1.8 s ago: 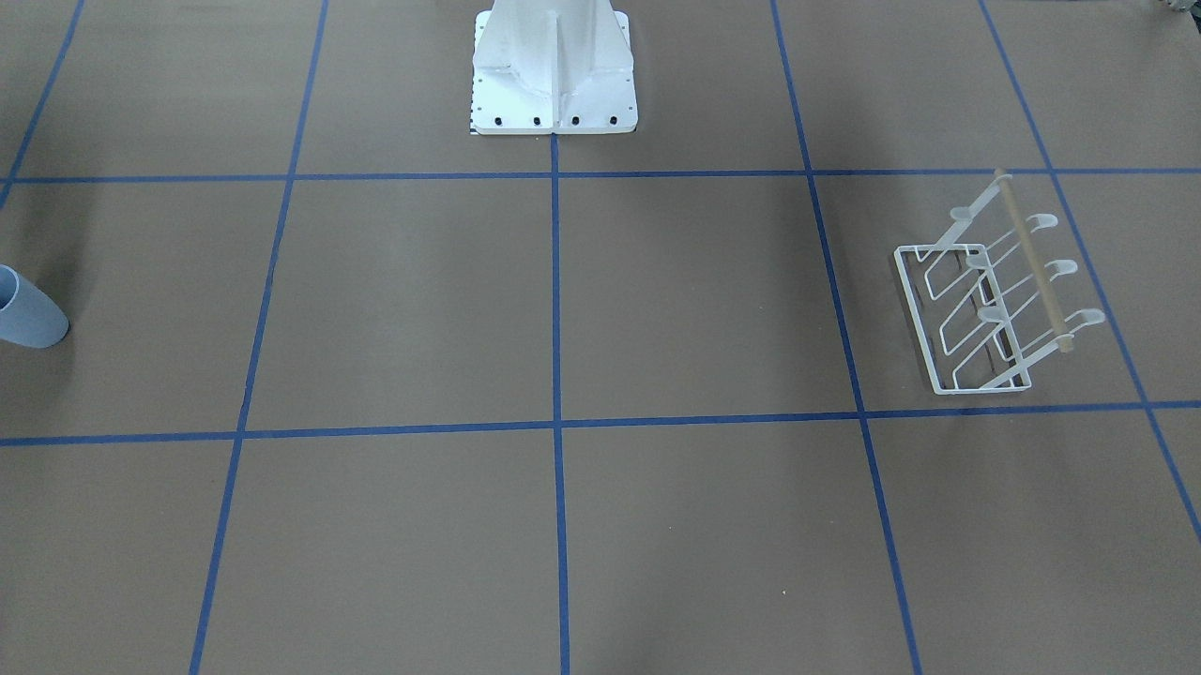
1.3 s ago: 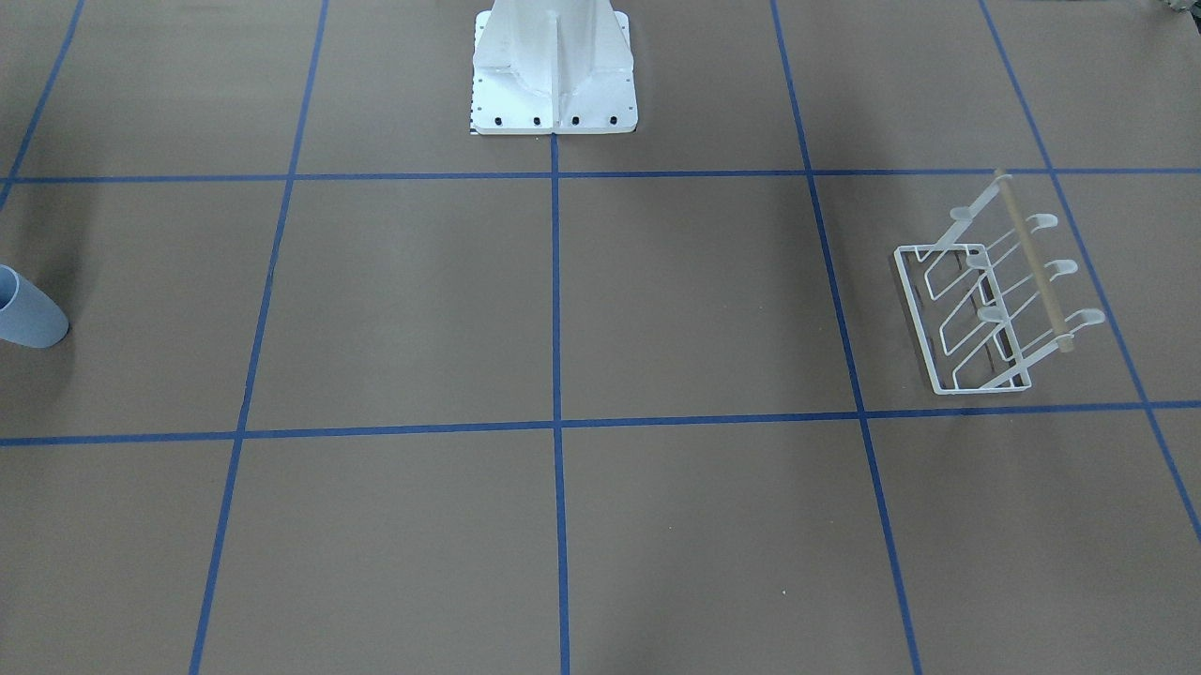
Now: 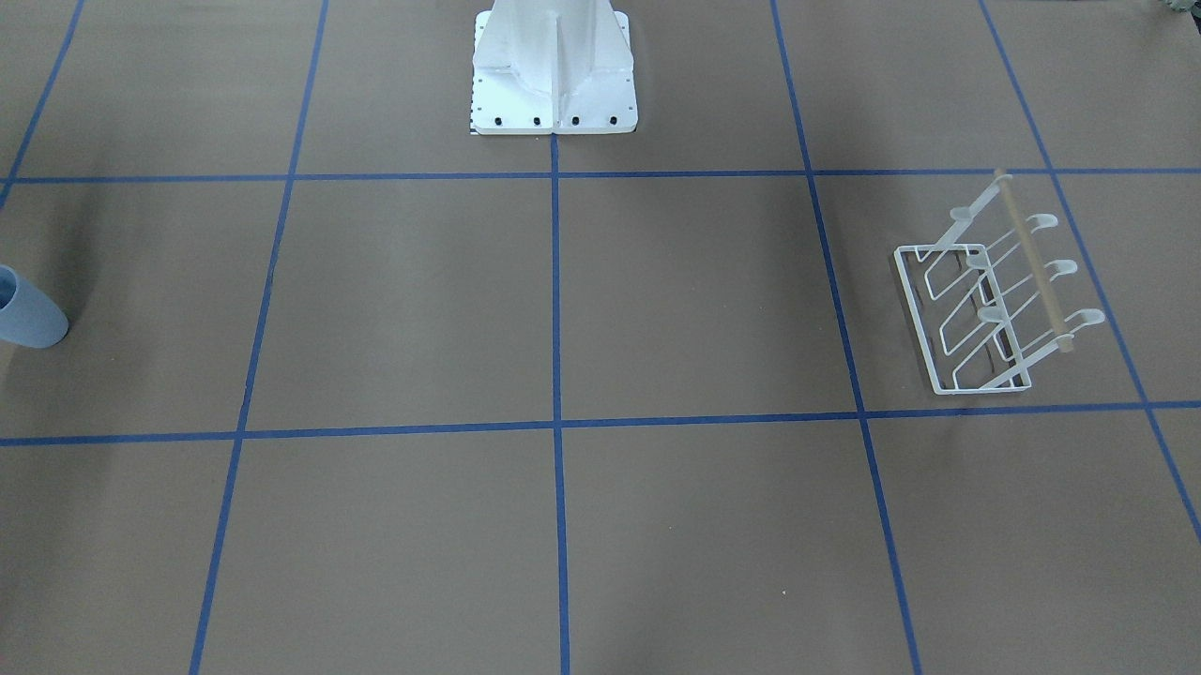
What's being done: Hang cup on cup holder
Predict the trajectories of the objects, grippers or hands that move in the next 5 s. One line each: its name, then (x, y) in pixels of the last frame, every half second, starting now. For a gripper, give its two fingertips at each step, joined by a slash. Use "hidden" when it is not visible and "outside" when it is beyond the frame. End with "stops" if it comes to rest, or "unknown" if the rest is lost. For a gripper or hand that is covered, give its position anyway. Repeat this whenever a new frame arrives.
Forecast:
light blue cup: (24, 308) (24, 308) (24, 308) (24, 308) (26, 306) (30, 302) (44, 285) (79, 238) (114, 191) (206, 136) (317, 78)
robot's left gripper: outside outside outside outside outside outside outside outside/(1191, 148) (1120, 179)/(1073, 124) (982, 143)/(961, 74) (835, 77)/outside
robot's right gripper: outside outside outside outside outside outside outside (30, 263)/(27, 265) (60, 208)/(58, 211) (162, 159)/(162, 163) (303, 101)/(304, 106)

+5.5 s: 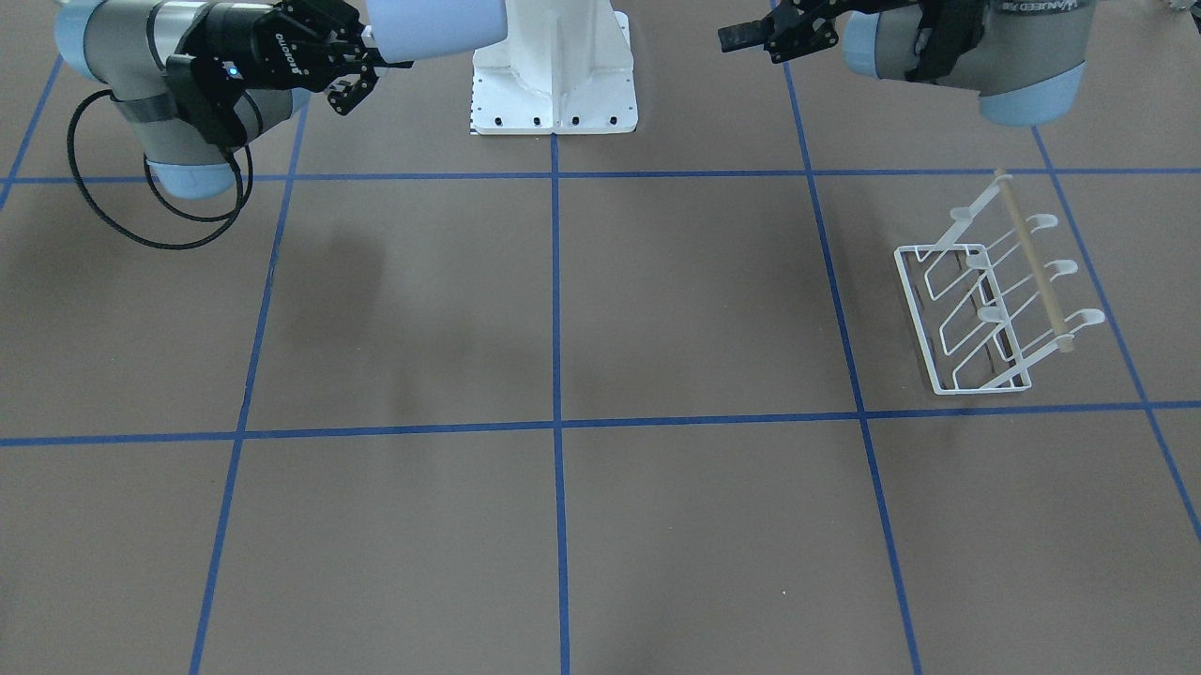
light blue cup: (435, 15) (508, 11) (581, 7) (606, 5) (614, 4) (619, 4) (620, 4) (630, 12) (666, 39) (755, 106) (844, 172)
robot's left gripper: (715, 42)/outside (687, 38)/outside (675, 34)/outside (676, 38)/outside (669, 33)/outside (662, 27)/outside (658, 21)/outside (662, 22)/outside (692, 55)/(685, 2) (774, 118)/(758, 69) (892, 172)/(868, 131)
robot's right gripper: (414, 51)/(416, 55) (507, 36)/(509, 41) (563, 39)/(563, 43) (581, 28)/(581, 33) (584, 32)/(585, 36) (587, 31)/(588, 36) (582, 24)/(585, 53) (510, 41)/(516, 123) (453, 139)/(440, 211) (313, 269)/(276, 316) (128, 332)/(68, 363)

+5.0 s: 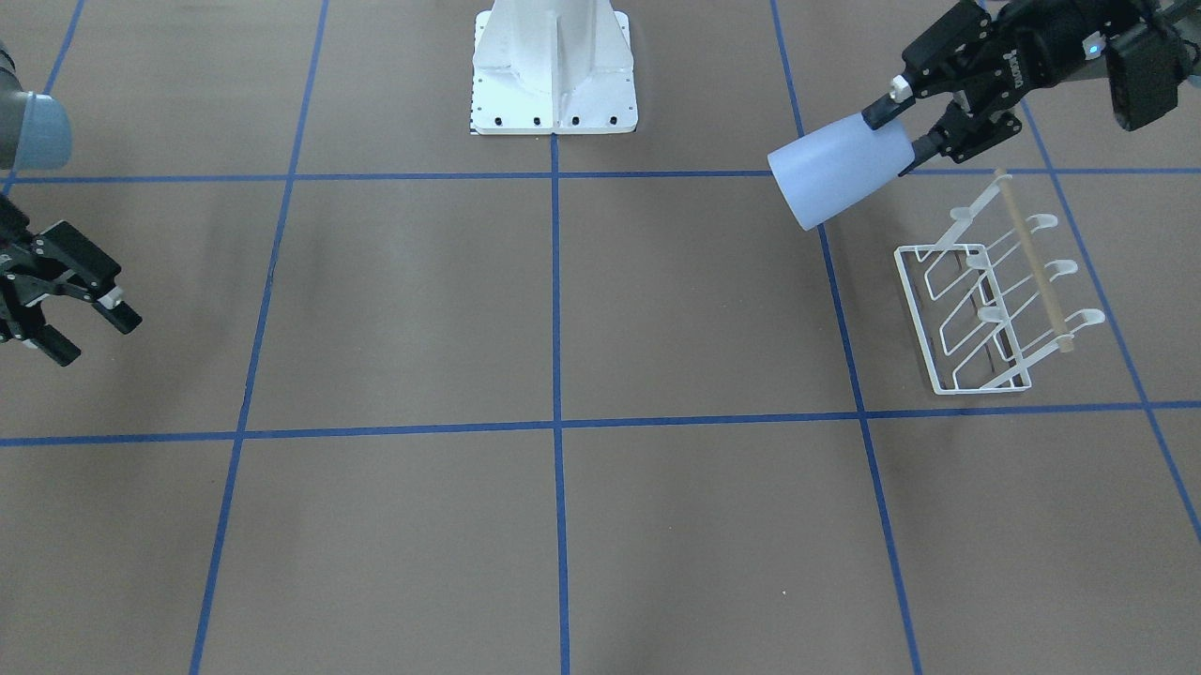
light blue cup: (839, 169) (915, 216) (978, 258) (1008, 286) (1039, 313) (1033, 309) (1015, 294) (1000, 293) (991, 305) (975, 316) (972, 325)
robot's left gripper: (885, 169)/(861, 127) (979, 212)/(946, 178) (1042, 245)/(998, 218) (1110, 279)/(1057, 260) (1128, 303)/(1067, 290) (1076, 288)/(1018, 278) (1072, 278)/(1013, 270) (1056, 279)/(999, 271) (1041, 293)/(986, 287) (1024, 302)/(970, 296) (1030, 313)/(966, 307)
robot's right gripper: (139, 329)/(82, 361) outside outside outside outside stops

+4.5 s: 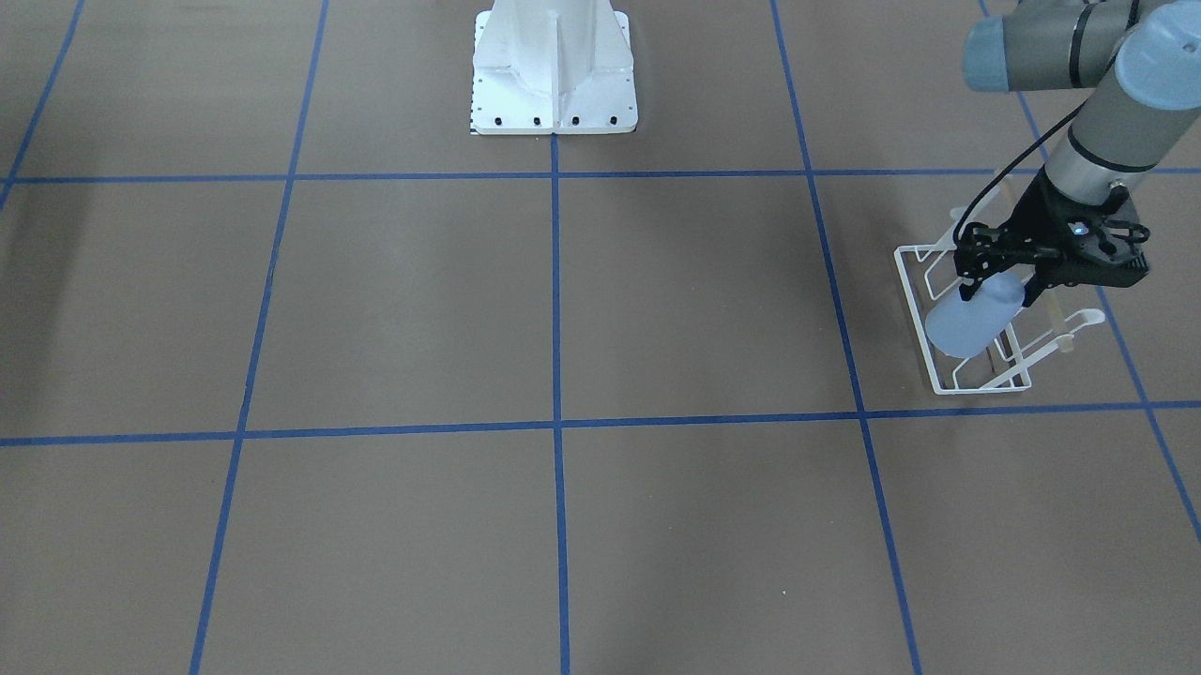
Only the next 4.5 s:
robot's left gripper: (1023, 303)/(969, 297) (1033, 313)/(965, 306) (1087, 303)/(1002, 293) outside/(1187, 252) outside outside stops

